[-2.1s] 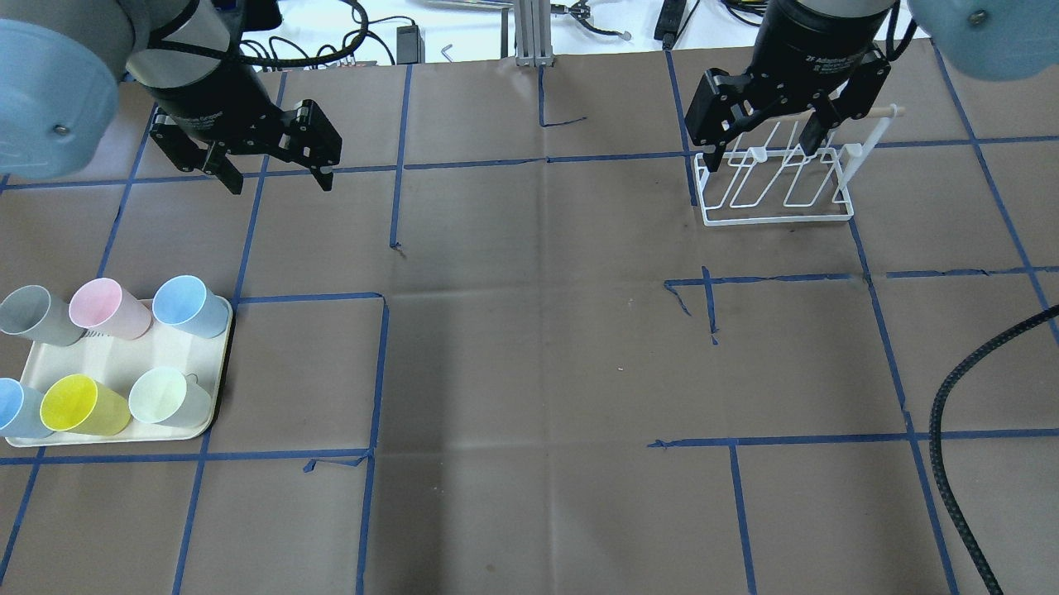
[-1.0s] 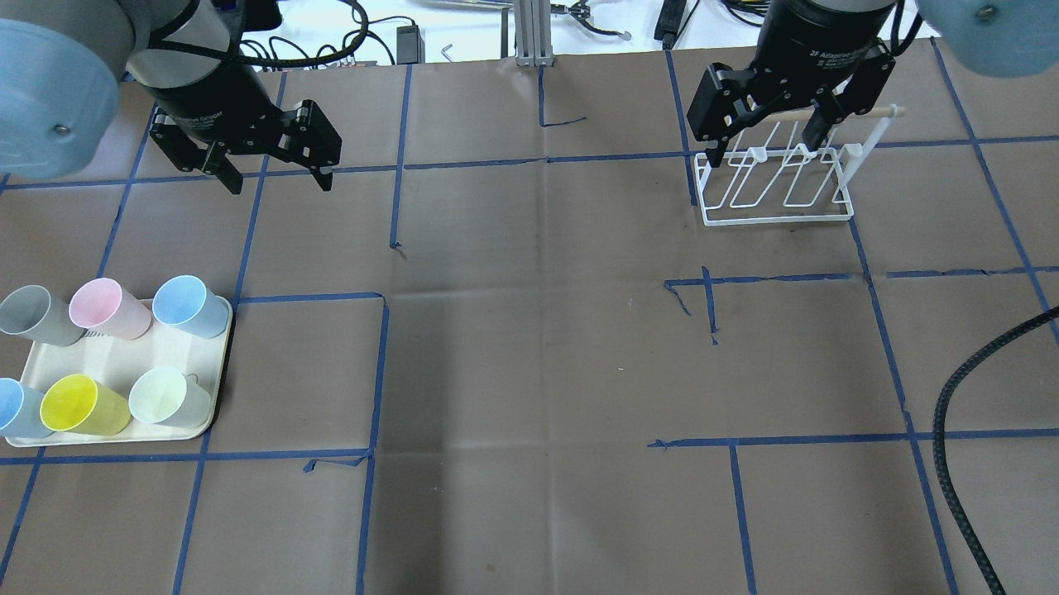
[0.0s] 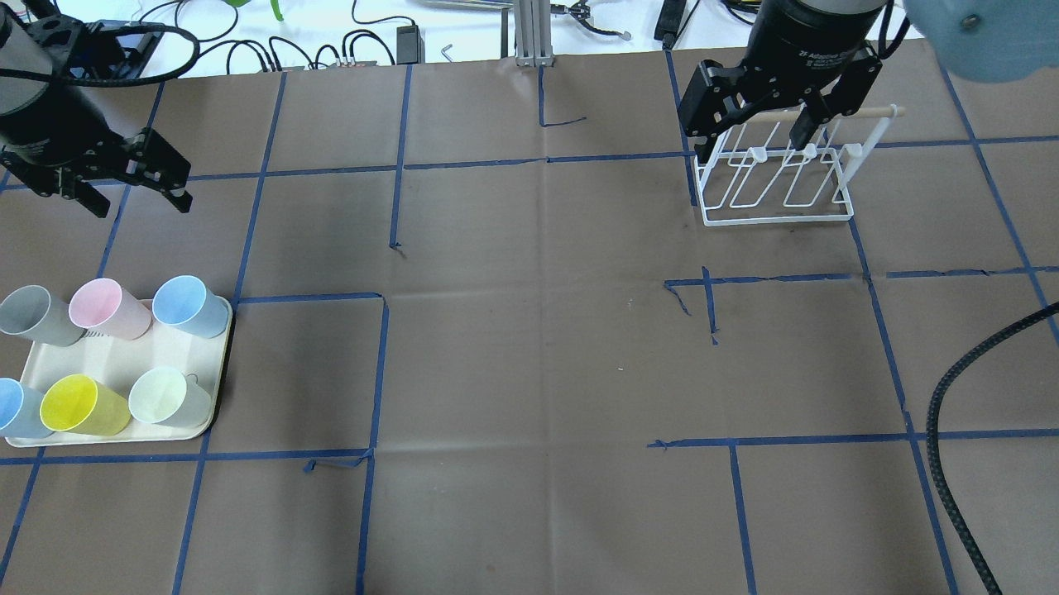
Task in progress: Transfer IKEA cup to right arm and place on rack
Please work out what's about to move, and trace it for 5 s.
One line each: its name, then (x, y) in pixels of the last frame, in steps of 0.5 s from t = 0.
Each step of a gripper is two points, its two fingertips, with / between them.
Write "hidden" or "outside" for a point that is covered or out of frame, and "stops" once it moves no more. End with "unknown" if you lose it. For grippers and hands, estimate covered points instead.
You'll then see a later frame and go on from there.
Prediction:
light blue cup: (192, 307) (192, 307) (192, 307) (192, 307) (192, 307) (180, 314) (157, 308) (152, 216) (229, 146) (342, 85) (424, 63)
robot's left gripper: (112, 210)/(189, 205) (94, 237)/(164, 234) (141, 278)/(204, 278) (171, 298)/(229, 297) (178, 302)/(232, 302) (189, 307)/(216, 307) (174, 303)/(176, 302) (162, 218)/(164, 218) (248, 145)/(250, 145) (353, 76)/(354, 76) (436, 66)/(438, 66)
robot's right gripper: (702, 156)/(789, 146) (665, 88)/(746, 92) (630, 36)/(702, 66) (607, 43)/(667, 85) (588, 30)/(631, 88) (585, 48)/(608, 116) (586, 43)/(602, 114) (587, 51)/(602, 121) stops

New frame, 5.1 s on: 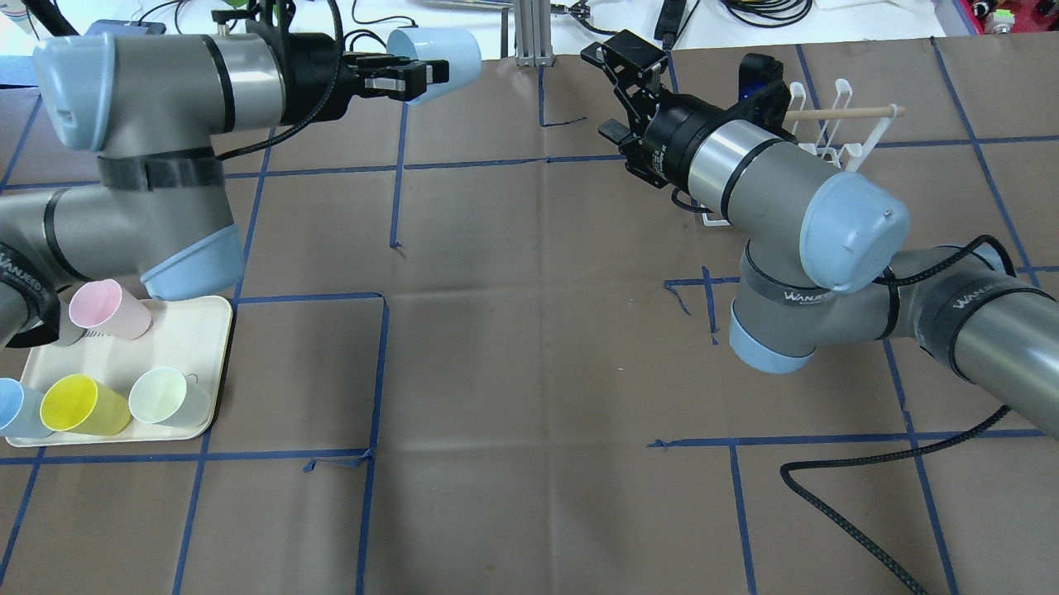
light blue cup: (437, 61) (465, 82) (494, 102) stops
robot's left gripper: (445, 70)/(447, 70) (474, 107)/(475, 107) (502, 124)/(504, 125) stops
robot's right gripper: (589, 52)/(603, 122) (592, 51)/(605, 121) (607, 33)/(610, 109) (616, 48)/(616, 121) (574, 89)/(580, 160) (533, 97)/(543, 170) (525, 78)/(535, 153) (509, 66)/(521, 139) (501, 64)/(514, 136) (500, 63)/(512, 133) (497, 70)/(508, 124)

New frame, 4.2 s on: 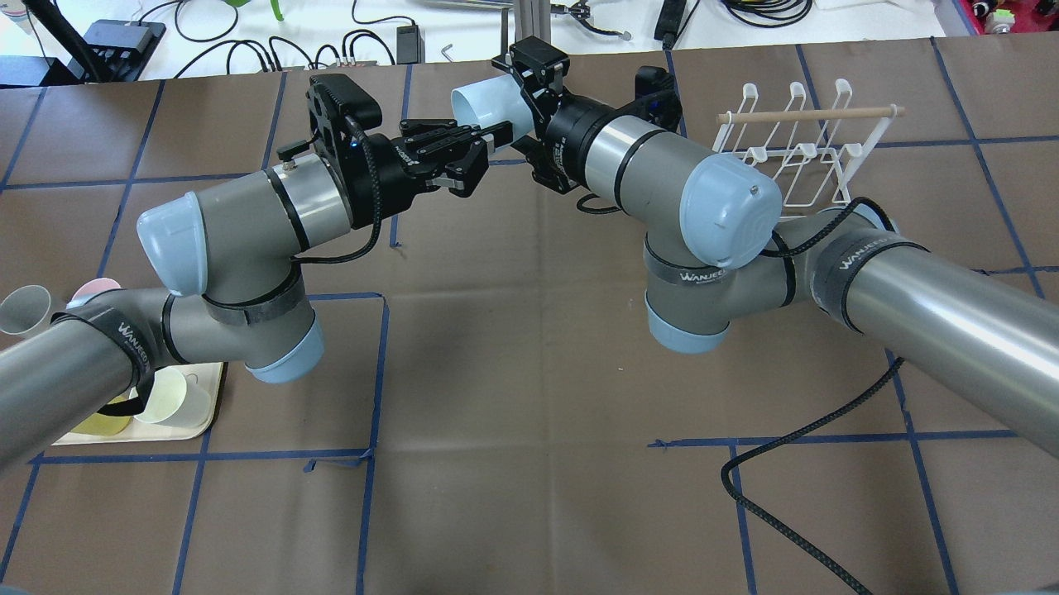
light blue cup: (500, 106) (500, 106) (500, 106) (514, 99) (560, 78) (605, 57) (657, 41) (725, 37) (760, 34) (767, 42) (763, 53)
robot's left gripper: (510, 128)/(511, 128) (510, 127)/(511, 128) (503, 120)/(516, 129) (478, 110)/(517, 132) (399, 89)/(443, 106) (333, 73)/(382, 70) (304, 95)/(363, 78) (282, 144)/(352, 131) (238, 168)/(317, 162) (163, 213)/(244, 203) (76, 309)/(155, 303)
robot's right gripper: (501, 62)/(514, 135) (499, 65)/(511, 132) (497, 71)/(507, 123) (497, 70)/(507, 122) (518, 56)/(528, 108) (598, 8)/(613, 56) outside/(681, 31) outside/(761, 8) outside (756, 3)/(805, 4) (753, 11)/(800, 12)

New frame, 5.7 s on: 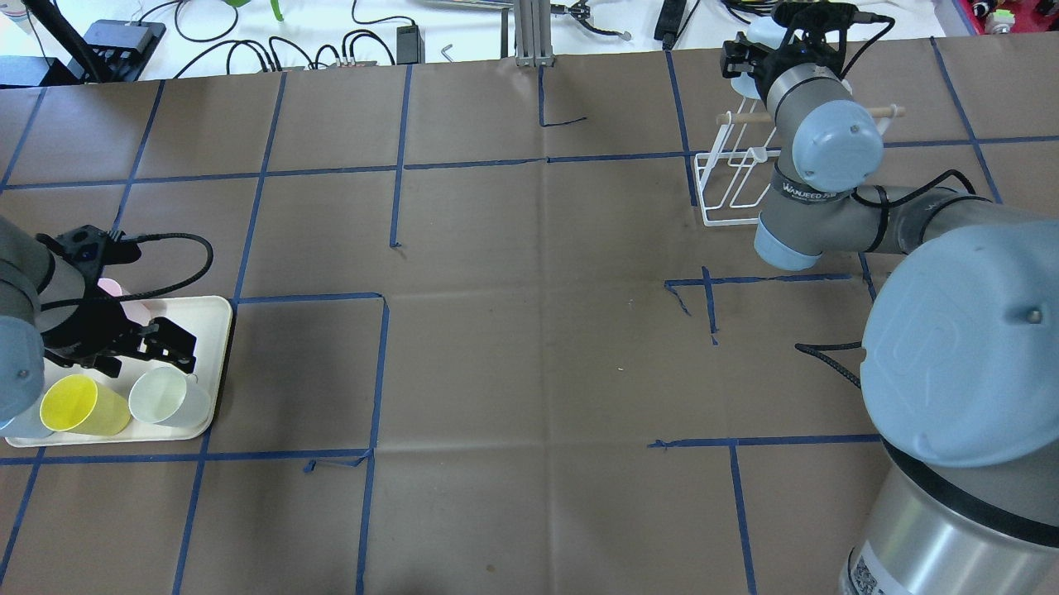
light blue cup: (758, 69) (748, 104) (739, 112) (741, 111) (741, 111) (741, 111) hidden hidden hidden hidden hidden
pale greenish-white cup: (170, 398) (170, 398) (170, 398) (162, 408) (104, 347) (96, 199) (215, 85) (323, 33) (405, 59) (462, 108) (478, 120)
robot's left gripper: (121, 369)/(190, 365) (160, 389)/(222, 387) (155, 399)/(216, 398) (177, 408)/(190, 408) (131, 356)/(133, 357) (101, 200)/(103, 200) (221, 78)/(222, 78) (326, 22)/(327, 22) (412, 76)/(413, 77) (463, 131)/(464, 132) (482, 146)/(483, 147)
robot's right gripper: (741, 38)/(786, 40) (737, 58)/(782, 59) (730, 55)/(792, 57) outside outside outside/(701, 29) (621, 6)/(645, 74) (625, 0)/(636, 77) outside/(637, 76) (626, 1)/(637, 77) (620, 10)/(632, 85)

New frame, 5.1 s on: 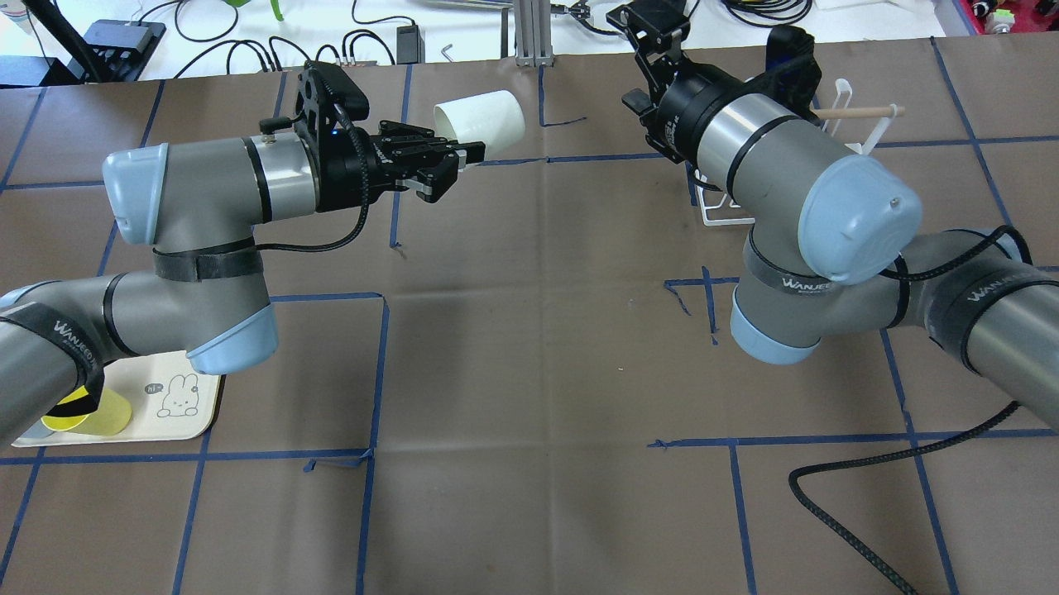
pale greenish-white cup: (482, 122) (483, 124) (483, 124) (483, 124) (483, 124) (482, 125) (481, 125) (480, 125) (484, 124) (545, 79) (634, 28)
robot's left gripper: (483, 148)/(484, 149) (484, 151)/(485, 152) (484, 151)/(485, 152) (485, 151)/(486, 152) (485, 151)/(486, 152) (485, 151)/(486, 152) (485, 151)/(486, 152) (472, 141)/(493, 158) (432, 128)/(471, 151) (340, 116)/(384, 129) (286, 121)/(340, 116)
robot's right gripper: (614, 17)/(627, 92) (564, 70)/(581, 144) (521, 99)/(539, 174) (506, 91)/(524, 166) (485, 86)/(505, 158) (482, 88)/(501, 156) (480, 96)/(496, 149) (480, 97)/(496, 149) (483, 92)/(499, 144) (542, 50)/(558, 102) outside/(658, 25)

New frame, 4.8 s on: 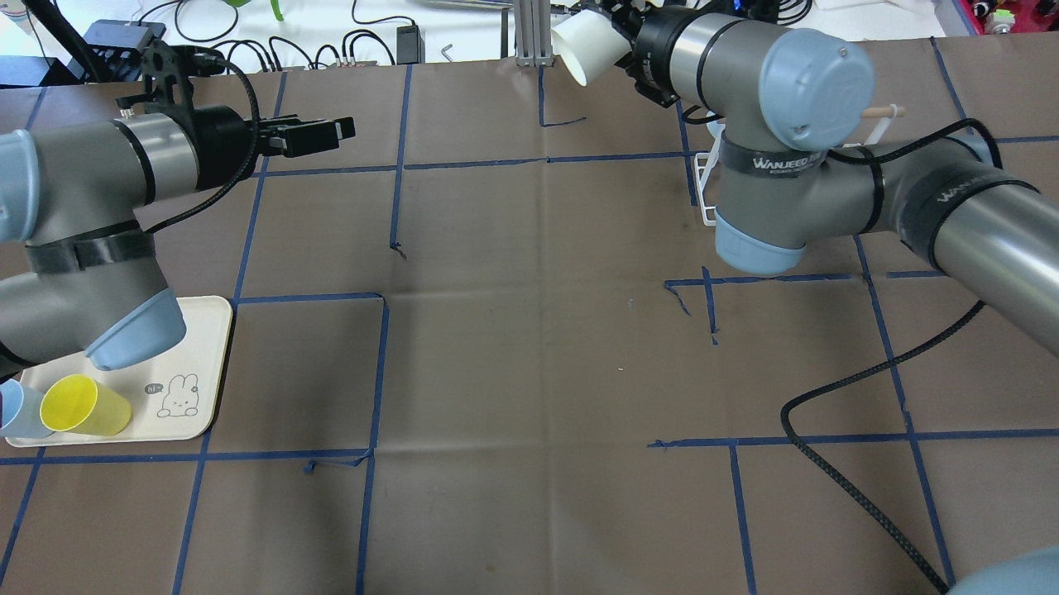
pale greenish-white cup: (594, 41) (692, 14) (796, 17) (851, 25) (861, 41) (848, 70) (831, 106) stops
robot's left gripper: (302, 122)/(352, 124) (273, 123)/(336, 114) (247, 150)/(324, 145) (235, 182)/(317, 178) (231, 205)/(312, 201) stops
robot's right gripper: (596, 3)/(616, 52) outside/(728, 3) outside outside (843, 18)/(892, 15) (832, 47)/(879, 44) (825, 54)/(878, 53) (826, 43)/(890, 43) (836, 13)/(905, 14) (801, 34)/(870, 36) (733, 87)/(804, 89)

